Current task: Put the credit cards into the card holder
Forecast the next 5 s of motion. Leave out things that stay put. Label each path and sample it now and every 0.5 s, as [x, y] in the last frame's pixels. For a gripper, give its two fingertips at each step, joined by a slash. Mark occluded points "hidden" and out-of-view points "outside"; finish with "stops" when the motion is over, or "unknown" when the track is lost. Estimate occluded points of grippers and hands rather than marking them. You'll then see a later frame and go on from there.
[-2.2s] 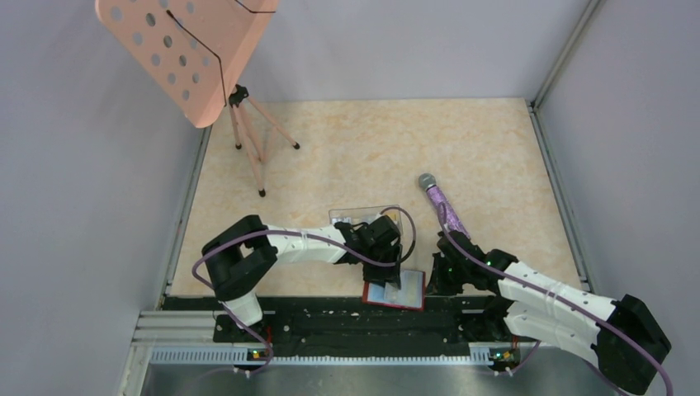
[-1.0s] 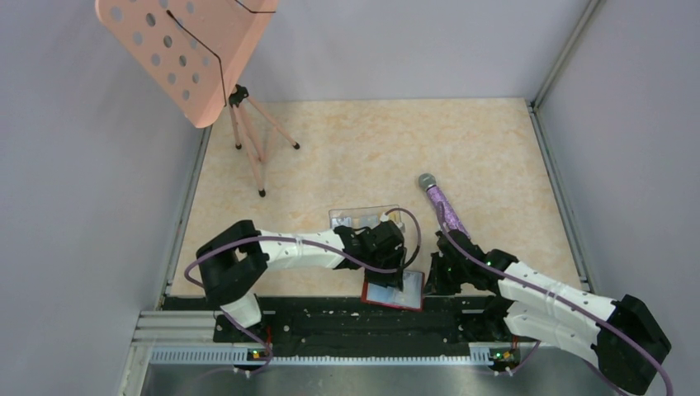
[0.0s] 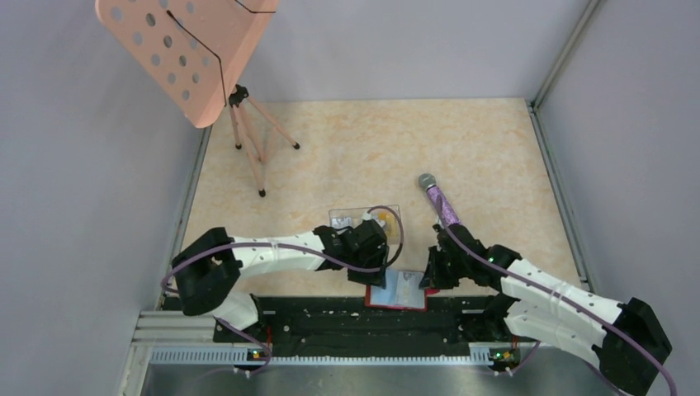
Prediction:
red card holder: [396, 289] [396, 289] [400, 289] [400, 289] [403, 288] [405, 288] [407, 288] [410, 288] [413, 289] stops
robot's left gripper: [370, 283]/[384, 285] [359, 289]/[372, 287] [378, 287]/[382, 286] [373, 285]/[377, 284] [370, 287]/[382, 285] [377, 286]/[379, 285] [386, 280]/[386, 280] [408, 284]/[413, 283] [413, 291]/[421, 289] [404, 292]/[413, 291] [398, 290]/[406, 291]
robot's right gripper: [420, 285]/[420, 285] [398, 282]/[398, 282] [395, 285]/[395, 285] [402, 285]/[402, 285] [397, 286]/[397, 286] [396, 286]/[396, 286] [396, 286]/[396, 286] [415, 283]/[416, 283] [424, 279]/[424, 279] [418, 288]/[418, 288] [426, 284]/[426, 284]

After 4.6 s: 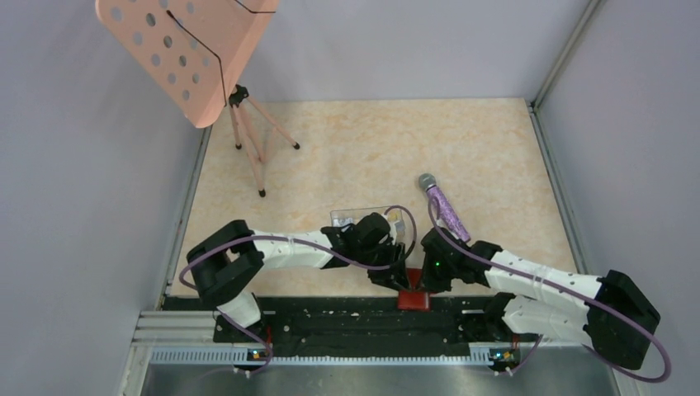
red card holder: [413, 289] [417, 288] [428, 288] [430, 287] [429, 287] [427, 287] [418, 286] [405, 282] stops
robot's left gripper: [401, 288]/[410, 288] [400, 292]/[408, 292] [418, 291]/[418, 291] [411, 290]/[417, 290] [405, 293]/[413, 292] [409, 292]/[416, 291] [402, 290]/[410, 290] [388, 284]/[393, 284] stops
robot's right gripper: [417, 288]/[417, 288] [427, 282]/[427, 282] [433, 271]/[434, 271] [458, 271]/[458, 271] [445, 274]/[457, 279] [444, 286]/[453, 289] [436, 287]/[436, 287] [419, 286]/[420, 287] [415, 270]/[427, 275] [432, 272]/[432, 272] [428, 280]/[428, 280]

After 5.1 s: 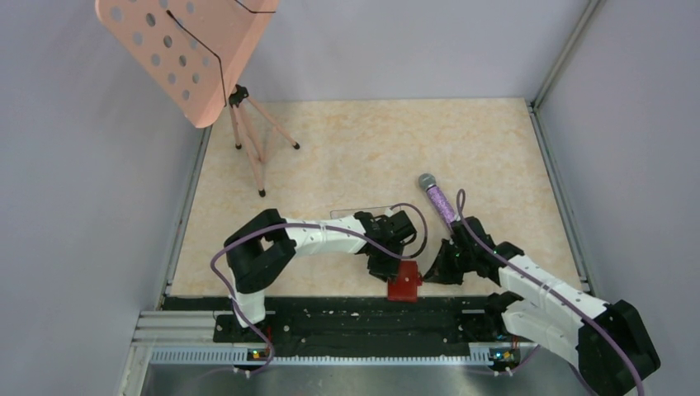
robot's left gripper: [386, 280]/[394, 282] [386, 280]/[394, 282] [389, 278]/[399, 281] [395, 282]/[405, 280] [403, 281]/[403, 281] [404, 280]/[404, 280] [403, 275]/[403, 275] [406, 276]/[412, 275] [408, 277]/[408, 277] [402, 277]/[402, 277] [401, 278]/[401, 278]
robot's right gripper: [424, 278]/[424, 278] [415, 277]/[415, 277] [410, 276]/[410, 276] [410, 277]/[410, 277] [409, 277]/[409, 277] [411, 277]/[411, 277] [410, 269]/[410, 269] stops

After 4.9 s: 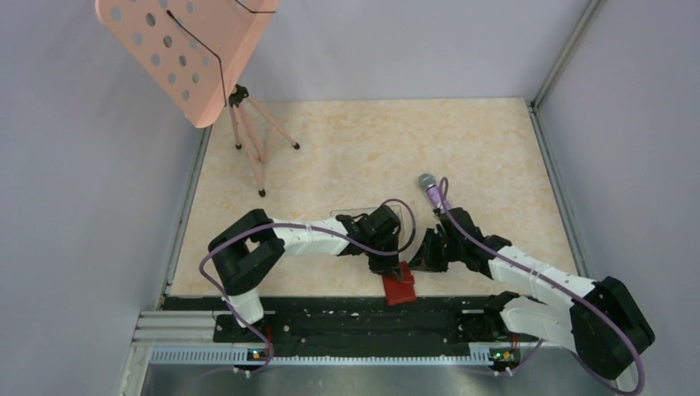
robot's left gripper: [401, 278]/[401, 278] [399, 278]/[400, 278] [396, 276]/[402, 276] [386, 279]/[393, 280] [391, 282]/[397, 282] [395, 280]/[395, 280] [393, 281]/[393, 281] [393, 282]/[393, 282] stops
robot's right gripper: [408, 266]/[408, 266] [408, 279]/[408, 279] [405, 282]/[405, 282] [405, 282]/[405, 282] [405, 282]/[405, 282] [405, 282]/[405, 282] [404, 275]/[404, 275] [398, 280]/[398, 280] stops

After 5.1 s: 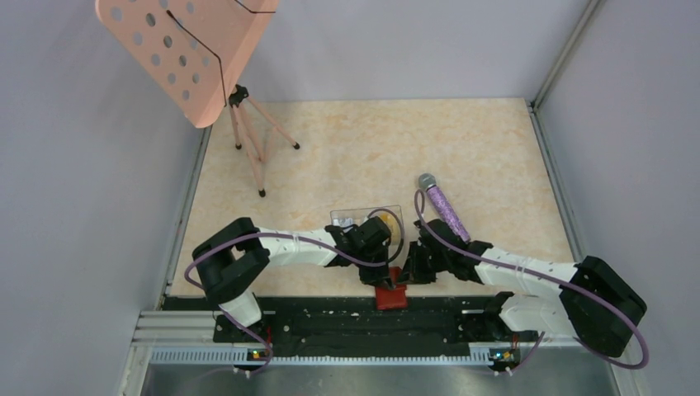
robot's left gripper: [392, 288]/[392, 288] [392, 291]/[392, 291] [393, 292]/[393, 292] [393, 288]/[393, 288] [385, 286]/[390, 286] [382, 280]/[389, 280] [376, 281]/[382, 281] [383, 279]/[388, 278] stops

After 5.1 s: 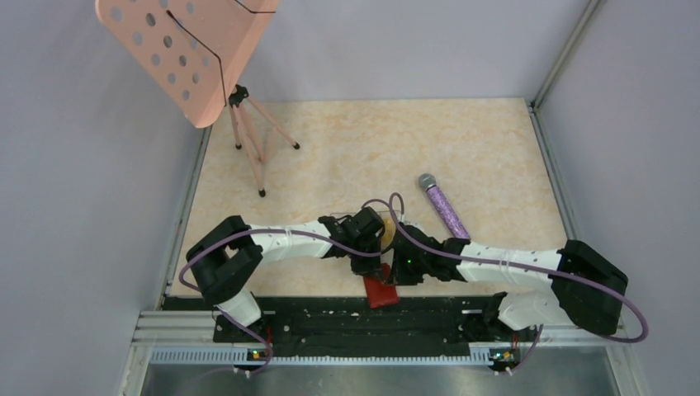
robot's left gripper: [382, 278]/[382, 278] [381, 279]/[381, 279] [381, 280]/[381, 280] [380, 279]/[380, 279] [382, 279]/[382, 279] [382, 279]/[382, 279] [382, 279]/[382, 279] [370, 276]/[386, 276] [346, 237]/[369, 231] [278, 214]/[302, 200] [245, 208]/[274, 200]
robot's right gripper: [388, 282]/[388, 282] [386, 282]/[386, 282] [386, 286]/[386, 286] [385, 286]/[385, 286] [390, 279]/[390, 279] [386, 283]/[386, 283] [385, 285]/[385, 285] [388, 277]/[400, 279] [399, 239]/[425, 249] [456, 202]/[485, 214] [477, 215]/[508, 224]

